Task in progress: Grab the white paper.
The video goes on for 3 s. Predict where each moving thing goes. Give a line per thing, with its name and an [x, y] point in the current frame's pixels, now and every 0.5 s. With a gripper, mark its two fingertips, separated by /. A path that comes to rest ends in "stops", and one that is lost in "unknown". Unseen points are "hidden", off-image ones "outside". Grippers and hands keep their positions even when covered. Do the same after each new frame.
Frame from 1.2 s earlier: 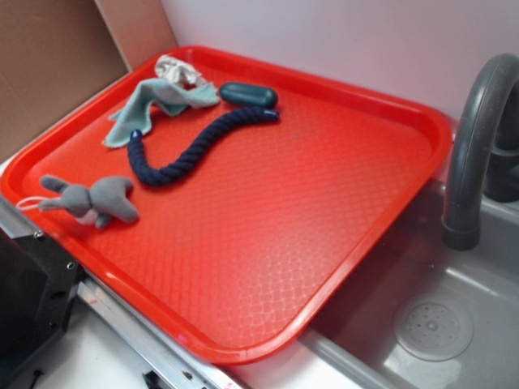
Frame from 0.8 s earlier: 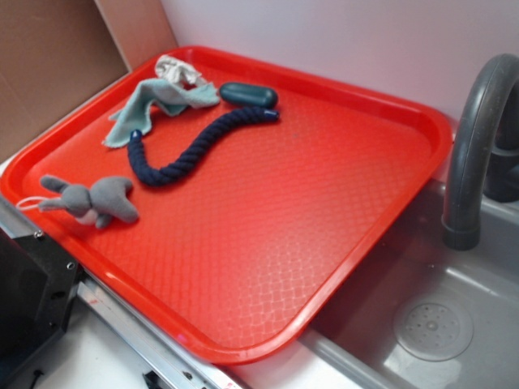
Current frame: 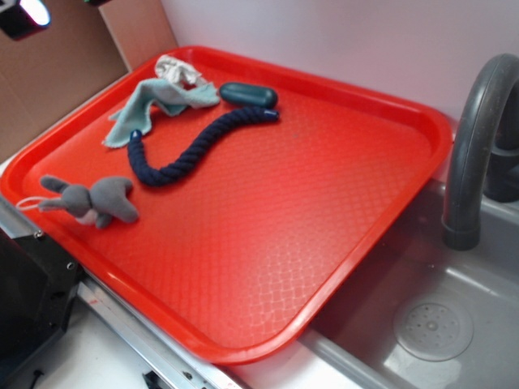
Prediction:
crumpled white paper: [178, 72] [178, 72] [178, 72] [178, 73] [172, 72] [157, 53] [136, 11]
black robot gripper: [32, 32]/[98, 5] [106, 61]/[163, 36] [132, 74]/[183, 52] [148, 85]/[197, 70] [154, 89]/[197, 79] [145, 68]/[176, 59] [129, 25]/[157, 19]

